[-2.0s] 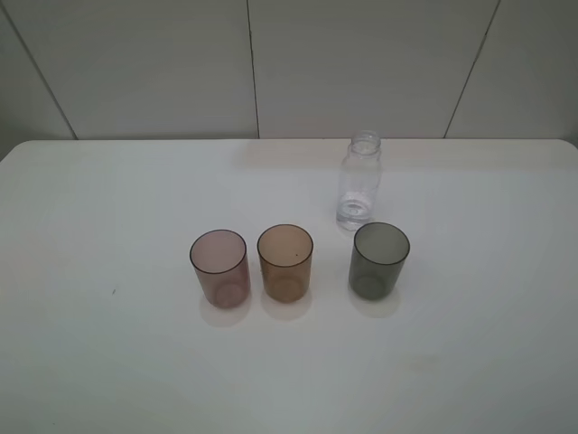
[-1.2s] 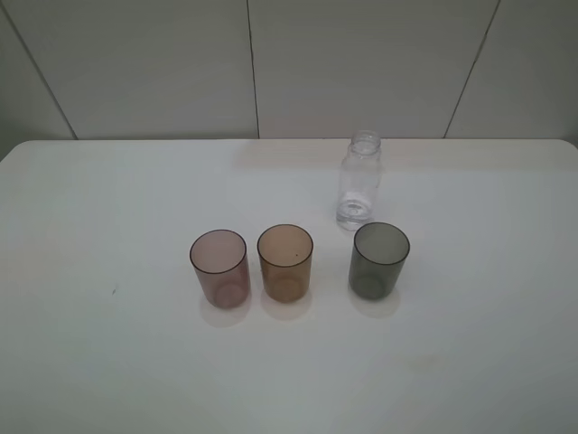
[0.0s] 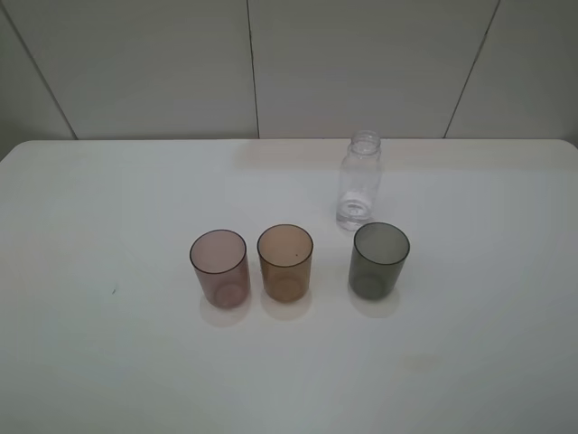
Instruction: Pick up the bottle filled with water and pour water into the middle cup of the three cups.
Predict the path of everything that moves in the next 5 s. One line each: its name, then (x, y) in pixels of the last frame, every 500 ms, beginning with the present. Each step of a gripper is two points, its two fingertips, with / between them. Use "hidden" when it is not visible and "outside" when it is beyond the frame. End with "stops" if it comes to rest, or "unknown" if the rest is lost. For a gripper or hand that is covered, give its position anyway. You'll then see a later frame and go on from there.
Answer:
black robot gripper: outside outside (511, 216)/(474, 190) (490, 212)/(453, 188) (437, 225)/(402, 205) (427, 200)/(399, 178) (404, 202)/(379, 177) (384, 203)/(359, 179) (366, 204)/(342, 181) (354, 210)/(332, 188) (346, 211)/(326, 190)

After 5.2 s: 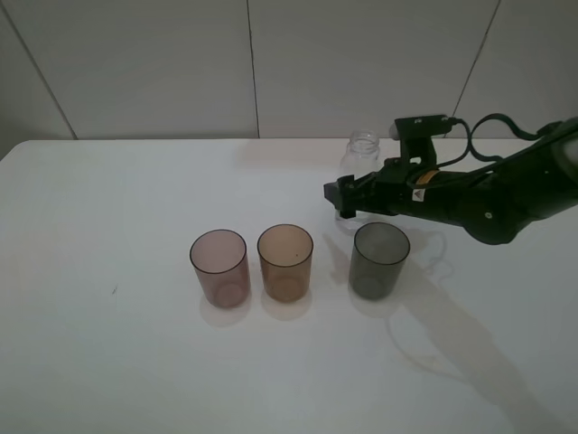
clear plastic bottle: (359, 181) (358, 181) (358, 181) (358, 181) (359, 180) (359, 179) (371, 159) (381, 136) (361, 146) (341, 157) (330, 164)
black robot gripper: (343, 211)/(324, 190) (347, 202)/(330, 182) (346, 199)/(330, 178) (344, 198)/(328, 177) (337, 201)/(330, 183) (335, 199)/(333, 182) (350, 191)/(344, 167) (366, 186)/(355, 152) (361, 208)/(340, 160) (354, 221)/(337, 154) (353, 228)/(332, 151)

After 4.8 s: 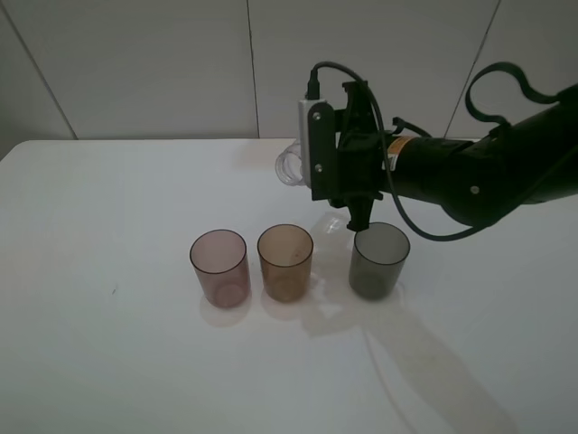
clear plastic bottle: (331, 163) (329, 167) (328, 159) (318, 158) (311, 157) (308, 156) stops
black robot gripper: (352, 227)/(333, 152) (355, 230)/(330, 149) (352, 216)/(329, 137) (337, 198)/(319, 134) (325, 187)/(309, 132) (322, 183)/(305, 131) (320, 179)/(302, 129) (321, 179)/(299, 131) (322, 177)/(293, 132) (322, 176)/(289, 132) (322, 176)/(287, 132)

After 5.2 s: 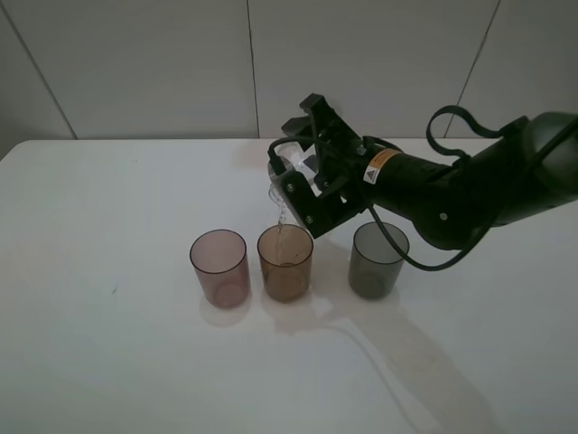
clear plastic bottle: (305, 157) (305, 156) (304, 155) (304, 155) (304, 155) (308, 162) (301, 166) (316, 149) (338, 127) (369, 98) (372, 126)
black robot gripper: (322, 175)/(287, 132) (322, 175)/(286, 132) (322, 172)/(285, 133) (322, 172)/(284, 133) (322, 170)/(282, 135) (327, 174)/(286, 140) (320, 176)/(277, 146) (335, 194)/(308, 137) (345, 185)/(329, 125) (348, 143)/(338, 111) (347, 157)/(344, 134)

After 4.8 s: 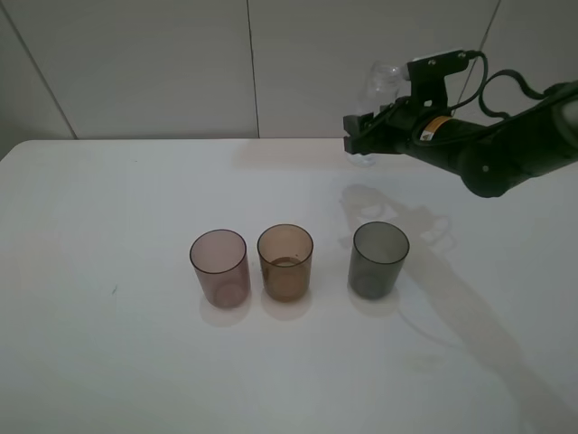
clear plastic bottle: (373, 114) (369, 150) (368, 163) stops
black robot gripper: (348, 146)/(345, 123) (344, 180)/(342, 159) (345, 190)/(342, 169) (351, 186)/(338, 165) (365, 154)/(348, 132) (429, 131)/(411, 120) (541, 175)/(538, 163) outside outside outside outside

